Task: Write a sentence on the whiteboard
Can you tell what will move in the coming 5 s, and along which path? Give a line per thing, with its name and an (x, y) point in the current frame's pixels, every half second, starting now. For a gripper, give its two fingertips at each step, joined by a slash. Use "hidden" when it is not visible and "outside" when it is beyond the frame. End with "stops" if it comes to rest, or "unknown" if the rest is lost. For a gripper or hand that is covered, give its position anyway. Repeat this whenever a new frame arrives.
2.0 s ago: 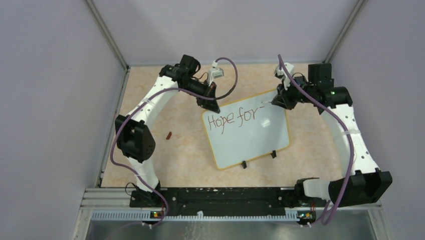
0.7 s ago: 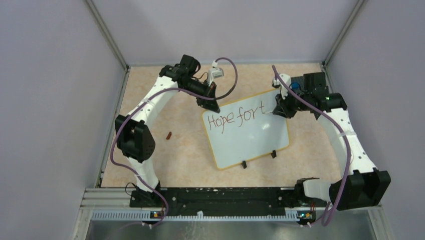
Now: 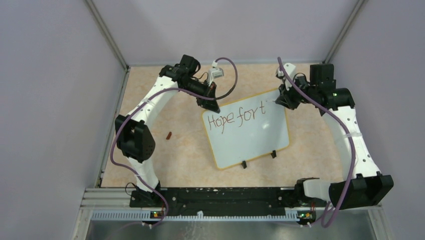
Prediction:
white marker pen: (276, 101) (275, 101) (275, 106) (276, 110) (275, 107) (276, 104) (278, 106) (279, 108) (280, 106) (283, 104) (285, 102)
robot's right gripper: (277, 100)/(278, 99) (276, 99)/(277, 98) (276, 104)/(276, 103) (276, 109)/(277, 108) (276, 104)/(277, 103) (277, 104)/(278, 103) (278, 105)/(279, 104) (279, 110)/(280, 109) (280, 106)/(281, 105) (282, 104)/(283, 103) (286, 102)/(287, 101)

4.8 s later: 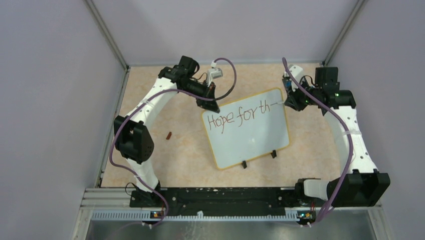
white marker pen: (286, 103) (284, 101) (280, 102) (279, 104) (281, 108) (280, 110) (268, 120) (252, 143) (245, 141) (245, 140) (243, 137)
robot's left gripper: (220, 111)/(220, 111) (220, 111)/(220, 111) (219, 111)/(219, 111) (219, 111)/(219, 111) (219, 111)/(219, 111) (220, 111)/(220, 111) (220, 111)/(222, 114) (217, 117)/(219, 120) (218, 118)/(219, 119) stops
robot's right gripper: (286, 102)/(287, 101) (285, 101)/(286, 100) (280, 102)/(281, 101) (279, 104)/(280, 103) (281, 107)/(282, 106) (285, 105)/(286, 104) (266, 119)/(267, 118) (252, 142)/(252, 140) (244, 140)/(245, 139) stops

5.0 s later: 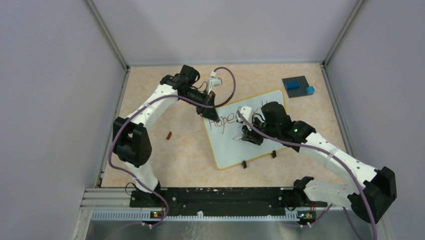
white marker pen: (242, 137) (242, 137) (245, 148) (245, 145) (245, 144) (245, 145) (246, 147) (245, 148) (249, 144) stops
robot's right gripper: (242, 137)/(242, 136) (242, 137)/(243, 135) (245, 147)/(245, 146) (245, 146)/(245, 144) (244, 141)/(244, 140) (248, 141)/(248, 139) (247, 145)/(248, 143) (245, 148)/(245, 146) (249, 142)/(249, 141) stops

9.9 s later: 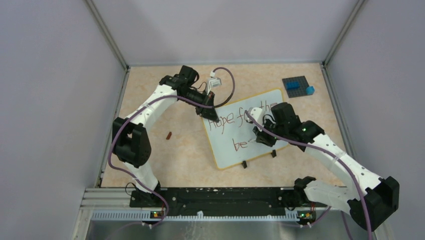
white marker pen: (257, 139) (259, 140) (260, 143) (260, 141) (261, 139) (268, 138) (267, 134) (265, 134) (267, 142) (269, 141) (271, 138)
robot's right gripper: (257, 139)/(258, 138) (260, 139)/(260, 138) (261, 143)/(262, 142) (257, 143)/(257, 142) (262, 138)/(262, 137) (268, 137)/(269, 136) (267, 133)/(267, 132) (265, 132)/(266, 130) (267, 142)/(267, 141) (269, 142)/(270, 141) (271, 139)/(271, 138)

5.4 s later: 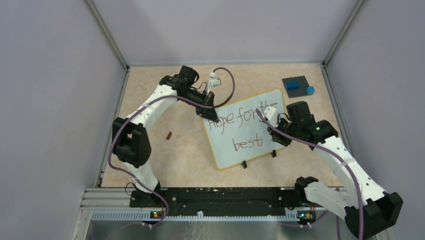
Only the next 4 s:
white marker pen: (273, 139) (270, 136) (267, 133) (259, 123) (256, 121) (254, 120) (254, 119) (252, 119) (248, 117)
red marker cap: (169, 135) (169, 135) (169, 135) (169, 135) (169, 135) hidden hidden hidden (180, 87)
robot's left gripper: (219, 121)/(219, 121) (219, 121)/(219, 121) (217, 117)/(219, 121) (180, 83)/(187, 87) (156, 123)/(164, 125) (160, 137)/(166, 139) (168, 138)/(172, 140) (170, 134)/(170, 134) (168, 90)/(168, 90)
robot's right gripper: (274, 138)/(274, 137) (273, 138)/(273, 137) (267, 132)/(268, 130) (258, 121)/(259, 120) (255, 119)/(255, 118) (254, 117)/(255, 116) (254, 117)/(254, 116) (254, 117)/(254, 116) (248, 113)/(249, 112)

